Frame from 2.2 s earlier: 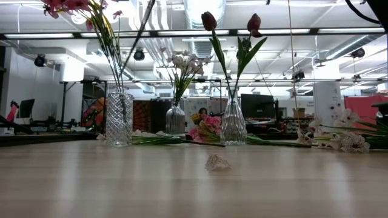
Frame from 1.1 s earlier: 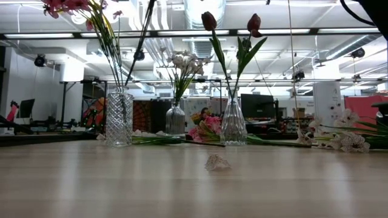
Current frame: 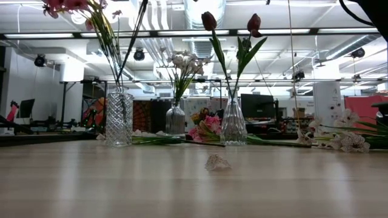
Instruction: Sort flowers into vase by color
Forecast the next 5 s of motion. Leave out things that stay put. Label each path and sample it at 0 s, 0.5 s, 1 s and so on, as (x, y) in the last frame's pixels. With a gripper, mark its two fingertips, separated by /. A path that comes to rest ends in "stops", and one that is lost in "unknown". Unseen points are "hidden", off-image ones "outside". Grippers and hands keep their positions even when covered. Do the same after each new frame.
pink flower bunch with dark stem: (142, 11) (145, 13) (143, 15) (142, 16) (143, 16) (144, 17) (143, 17) (138, 15) (134, 15) (134, 15) (136, 17)
robot's right gripper: outside (149, 2)/(148, 1) (146, 4)/(145, 3) (147, 4)/(143, 1) (149, 5)/outside (150, 6)/outside (149, 6)/outside outside outside outside (140, 5)/outside

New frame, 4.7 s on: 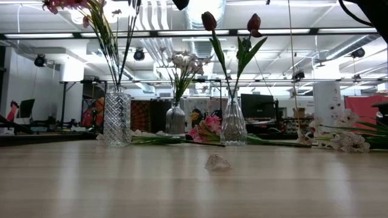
robot's right gripper: outside (139, 7)/outside outside outside (138, 2)/outside outside outside outside outside outside outside

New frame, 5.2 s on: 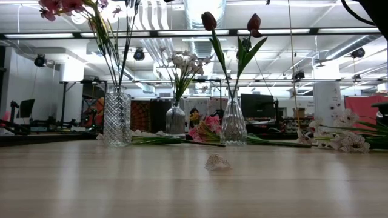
pink flower bunch with yellow-green leaves: (98, 53) (98, 52) (98, 51) (99, 51) (102, 51) (106, 51) stops
robot's right gripper: outside outside outside outside outside outside outside outside/(147, 8) (128, 1)/(135, 9) (131, 4)/(134, 7) (132, 5)/(133, 5)

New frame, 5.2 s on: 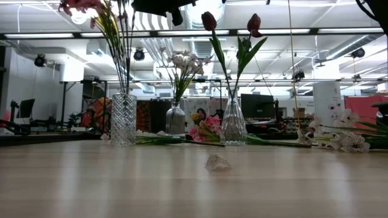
pink flower bunch with dark stem: (126, 16) (128, 22) (130, 29) (131, 33) (131, 37) (127, 47) (124, 52) (124, 50) (124, 51) (126, 56) (127, 58)
diamond-patterned cylindrical glass vase: (124, 117) (124, 117) (124, 117) (124, 117) (125, 117) (117, 118) stops
robot's right gripper: (132, 5)/(133, 5) (135, 14)/(135, 14) (136, 25)/(136, 25) (137, 31)/(137, 31) (137, 34)/(138, 34) (133, 46)/(133, 46) (132, 50)/(132, 50) (130, 45)/(131, 45) (130, 44)/(130, 44) (130, 39)/(137, 44) (145, 26)/(151, 33)

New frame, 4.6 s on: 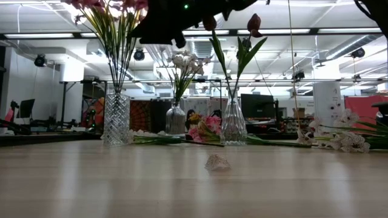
robot's right gripper: (132, 35)/(139, 41) (151, 21)/(157, 28) outside outside outside/(278, 13) (217, 68)/(223, 74) (195, 90)/(204, 91) (181, 126)/(191, 122) (183, 132)/(194, 129) (178, 140)/(187, 138) (190, 143)/(200, 139)

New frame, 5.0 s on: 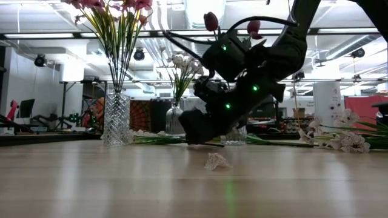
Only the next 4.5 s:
white flower bunch with green leaves: (156, 139) (155, 139) (156, 139) (171, 138) (184, 139) (195, 141) (201, 142) (202, 142) (203, 141) (202, 135)
robot's right gripper: (190, 143)/(200, 139) (194, 149)/(199, 148) (198, 150)/(199, 150) (219, 134)/(219, 134) (262, 143)/(262, 143) (264, 142)/(266, 141) (246, 118)/(250, 118) (223, 146)/(229, 142) (225, 152)/(228, 151) (228, 145)/(229, 145)

